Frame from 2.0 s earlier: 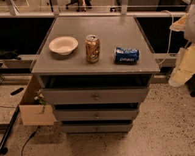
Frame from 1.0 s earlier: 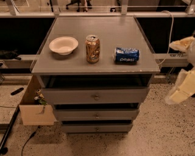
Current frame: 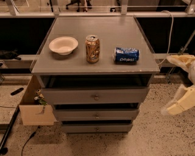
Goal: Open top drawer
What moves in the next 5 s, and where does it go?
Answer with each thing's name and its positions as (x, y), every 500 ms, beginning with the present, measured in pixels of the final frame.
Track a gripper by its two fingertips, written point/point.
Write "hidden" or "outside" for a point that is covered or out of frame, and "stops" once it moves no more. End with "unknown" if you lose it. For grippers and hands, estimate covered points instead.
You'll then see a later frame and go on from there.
robot gripper: (167, 58)/(163, 112) (158, 66)/(150, 117) (152, 72)/(142, 119) (146, 77)/(136, 119) (144, 80)/(133, 119) (143, 80)/(133, 117) (137, 80)/(128, 115) (129, 78)/(122, 109) (125, 77)/(118, 107) (126, 80)/(119, 109) (127, 82)/(120, 111)

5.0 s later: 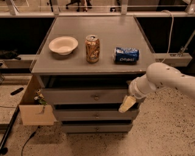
robot gripper: (127, 82)/(120, 111) (125, 83)/(120, 102) (125, 84)/(122, 95) (124, 85)/(122, 94) (124, 85)/(122, 94) (124, 85)/(122, 94) (124, 86)/(122, 95) (124, 87)/(122, 96) (124, 87)/(122, 96) (124, 87)/(120, 102) (124, 87)/(120, 102)

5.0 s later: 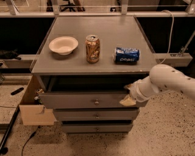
gray top drawer: (96, 92) (96, 93) (96, 94) (96, 94) (96, 94) (96, 94) (96, 94) (96, 95) (96, 95) (96, 96) (95, 97)
robot gripper: (124, 87)/(120, 102) (123, 91)/(121, 99) (122, 94)/(121, 99) (122, 94)/(121, 99) (123, 92)/(121, 105) (123, 91)/(120, 108) (122, 94)/(121, 101) (122, 95)/(121, 100) (122, 96)/(122, 101) (123, 97)/(122, 103) (124, 99)/(123, 105)

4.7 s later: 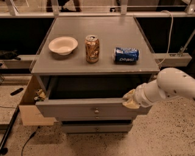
robot gripper: (123, 98)/(123, 104) (124, 100)/(124, 106) (124, 101)/(124, 106) (124, 100)/(123, 110) (128, 94)/(124, 119) (129, 91)/(124, 120) (125, 98)/(122, 111) (134, 124)/(134, 129) (140, 137)/(140, 142) (141, 135)/(141, 142) (142, 115)/(135, 144)

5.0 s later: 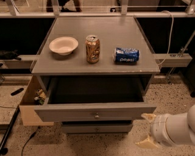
robot gripper: (142, 115)/(135, 144) (141, 100)/(136, 135) (137, 93)/(131, 128) (130, 92)/(124, 126) (125, 94)/(119, 124) (123, 101)/(120, 119) (122, 104)/(120, 118) (122, 106)/(120, 119) stops

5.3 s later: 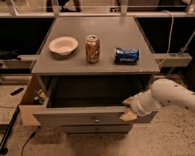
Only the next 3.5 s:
gray top drawer: (96, 101) (96, 101) (95, 103) (95, 106) stops
robot gripper: (123, 103)/(120, 118) (127, 99)/(121, 126) (125, 108)/(122, 127) (124, 115)/(122, 128) (124, 115)/(123, 128) (124, 115)/(122, 128) (124, 115)/(122, 128) (125, 111)/(120, 134)

